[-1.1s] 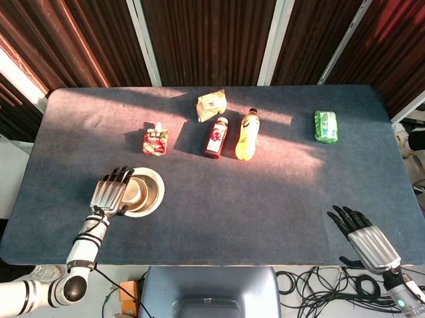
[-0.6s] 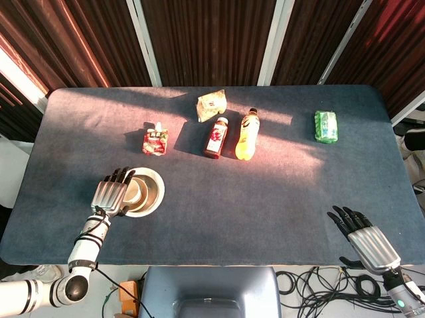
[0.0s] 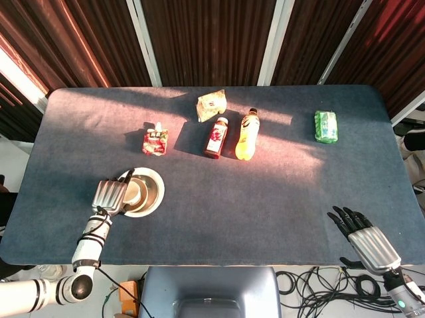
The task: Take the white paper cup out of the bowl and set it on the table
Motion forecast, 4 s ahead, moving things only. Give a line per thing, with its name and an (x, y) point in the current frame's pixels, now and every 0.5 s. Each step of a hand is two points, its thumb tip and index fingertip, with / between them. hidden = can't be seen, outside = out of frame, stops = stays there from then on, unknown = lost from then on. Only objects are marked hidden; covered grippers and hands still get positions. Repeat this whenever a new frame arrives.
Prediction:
white paper cup: (129, 191) (127, 191) (98, 204) (96, 223) (118, 231) (129, 230) stops
left robot hand: (127, 206)/(133, 170) (126, 202)/(130, 173) (96, 214)/(100, 182) (94, 234)/(99, 202) (115, 240)/(122, 210) (128, 241)/(136, 208) (113, 242)/(120, 203) (75, 245)/(76, 204) (48, 248)/(41, 206)

